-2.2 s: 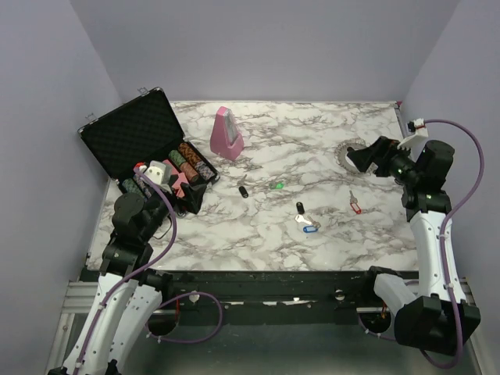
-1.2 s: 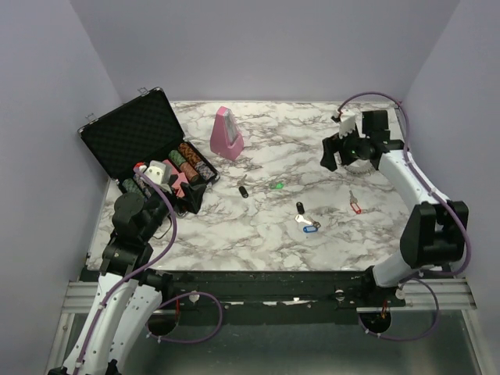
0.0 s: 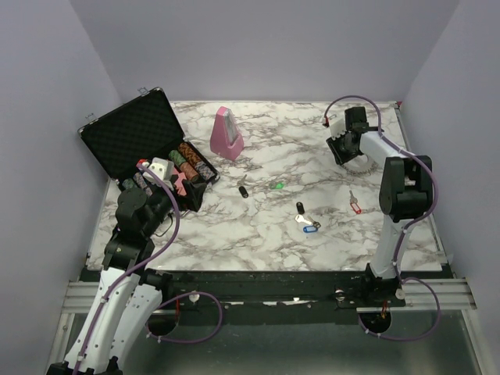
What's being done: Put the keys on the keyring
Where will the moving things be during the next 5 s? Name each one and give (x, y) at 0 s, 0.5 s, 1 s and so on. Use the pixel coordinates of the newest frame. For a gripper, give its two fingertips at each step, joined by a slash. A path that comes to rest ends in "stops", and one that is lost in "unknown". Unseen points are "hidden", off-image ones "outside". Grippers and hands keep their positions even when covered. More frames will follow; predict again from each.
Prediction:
round metal keyring disc: (356, 160) (355, 162) (354, 163) (353, 165) (338, 179) (330, 184) stops
robot's left gripper: (180, 175)/(205, 183) (180, 175)/(205, 183) (180, 175)/(205, 183) (180, 175)/(205, 183) (181, 175)/(206, 183) (182, 176)/(207, 184) (209, 188)/(228, 196) (228, 200)/(244, 208) (273, 224)/(286, 225) (309, 225)/(317, 224) (313, 228)/(321, 226)
robot's right gripper: (338, 163)/(343, 159) (338, 166)/(342, 164) (340, 165)/(340, 165) (336, 162)/(336, 162) (318, 184)/(318, 184) (310, 187)/(315, 182) (309, 224)/(308, 211) (314, 220)/(317, 207) (322, 197)/(333, 188) (331, 184)/(345, 177) (331, 184)/(346, 177)

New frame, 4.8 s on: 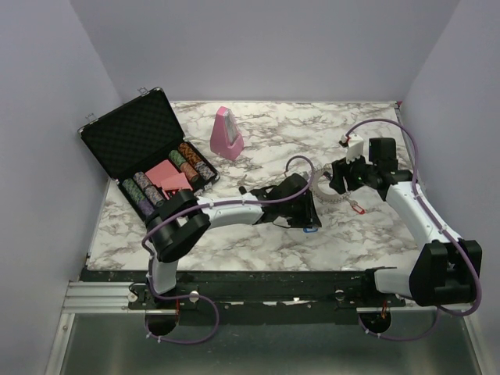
key with blue tag: (312, 228) (312, 228) (312, 228) (312, 228) (312, 227) (296, 231) (279, 234) (282, 232) (287, 229) stops
robot's left gripper: (313, 226)/(321, 225) (314, 227)/(321, 226) (314, 227)/(319, 227) (317, 227)/(317, 227) (316, 227)/(316, 227) (293, 223)/(293, 223) (277, 230)/(277, 230) (287, 223)/(287, 223) (290, 222)/(290, 222) (285, 221)/(285, 221) (290, 222)/(290, 222)
robot's right gripper: (331, 184)/(346, 177) (331, 184)/(346, 177) (331, 184)/(346, 177) (332, 183)/(347, 176) (332, 184)/(347, 176) (323, 208)/(329, 191) (304, 229)/(297, 214) (293, 225)/(289, 214) (291, 222)/(289, 216) (293, 228)/(290, 220) (292, 229)/(289, 222)

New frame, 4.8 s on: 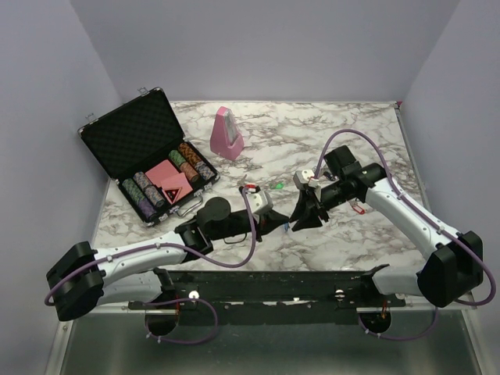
key with blue tag: (287, 226) (287, 228) (288, 230) (288, 231) (288, 239) (287, 240) (285, 239) (286, 240) (288, 241) (289, 240) (285, 236)
robot's left gripper: (289, 220)/(289, 220) (289, 224)/(289, 224) (290, 225)/(290, 225) (290, 224)/(290, 224) (273, 224)/(277, 235) (275, 229)/(277, 239) (281, 234)/(283, 243) (286, 233)/(287, 238) (287, 235)/(287, 235) (287, 236)/(287, 236) (283, 231)/(283, 231)
robot's right gripper: (292, 229)/(289, 221) (292, 228)/(290, 222) (290, 224)/(290, 224) (291, 225)/(291, 225) (291, 232)/(291, 232) (288, 235)/(288, 235) (289, 234)/(289, 234) (289, 234)/(289, 234) (290, 234)/(290, 234) (292, 235)/(289, 228) (293, 230)/(288, 220)

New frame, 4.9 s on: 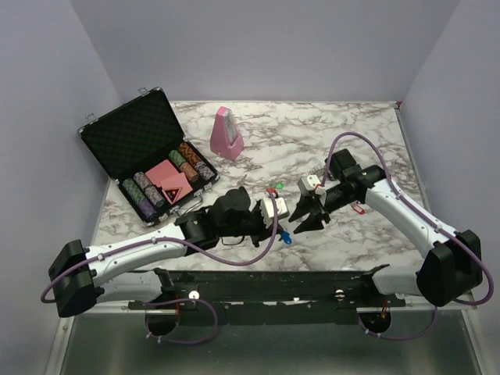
key with blue tag: (285, 236) (285, 237) (285, 238) (285, 239) (286, 237) (286, 233) (289, 230) (291, 230) (294, 242) (297, 248) (298, 251)
robot's left gripper: (284, 232)/(284, 232) (281, 235)/(281, 235) (283, 234)/(283, 234) (284, 233)/(284, 233) (284, 232)/(284, 232) (268, 222)/(274, 233) (284, 218)/(287, 226) (286, 221)/(289, 230) (286, 231)/(288, 241) (291, 241)/(292, 251) (295, 242)/(297, 247)
robot's right gripper: (293, 231)/(289, 221) (290, 229)/(287, 221) (288, 230)/(286, 225) (286, 232)/(285, 229) (285, 231)/(285, 231) (290, 223)/(290, 223) (292, 223)/(292, 223) (294, 225)/(294, 225) (298, 239)/(298, 239) (300, 244)/(300, 244) (301, 246)/(301, 246)

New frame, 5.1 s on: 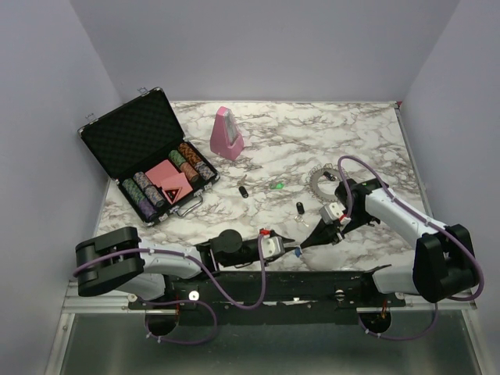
robot's left gripper: (296, 242)/(297, 247) (295, 246)/(296, 251) (297, 247)/(298, 251) (299, 249)/(299, 249) (299, 248)/(299, 248) (291, 245)/(291, 245) (291, 243)/(291, 243) (291, 242)/(291, 242) (292, 241)/(292, 241) (270, 237)/(278, 253) (277, 235)/(282, 249)
robot's right gripper: (301, 246)/(301, 246) (301, 245)/(301, 245) (301, 245)/(301, 245) (301, 245)/(301, 245) (303, 248)/(298, 237) (303, 243)/(298, 232) (298, 242)/(295, 235) (296, 242)/(293, 237) (293, 240)/(293, 240) (295, 245)/(295, 245) (297, 251)/(297, 251)

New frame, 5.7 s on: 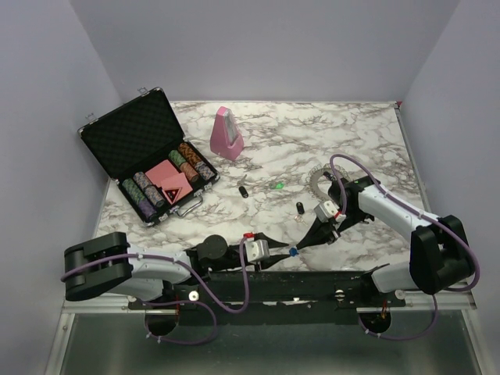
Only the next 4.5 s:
robot's left gripper: (290, 246)/(292, 255) (295, 247)/(296, 253) (295, 250)/(296, 253) (297, 249)/(297, 249) (291, 248)/(291, 248) (292, 246)/(292, 246) stops

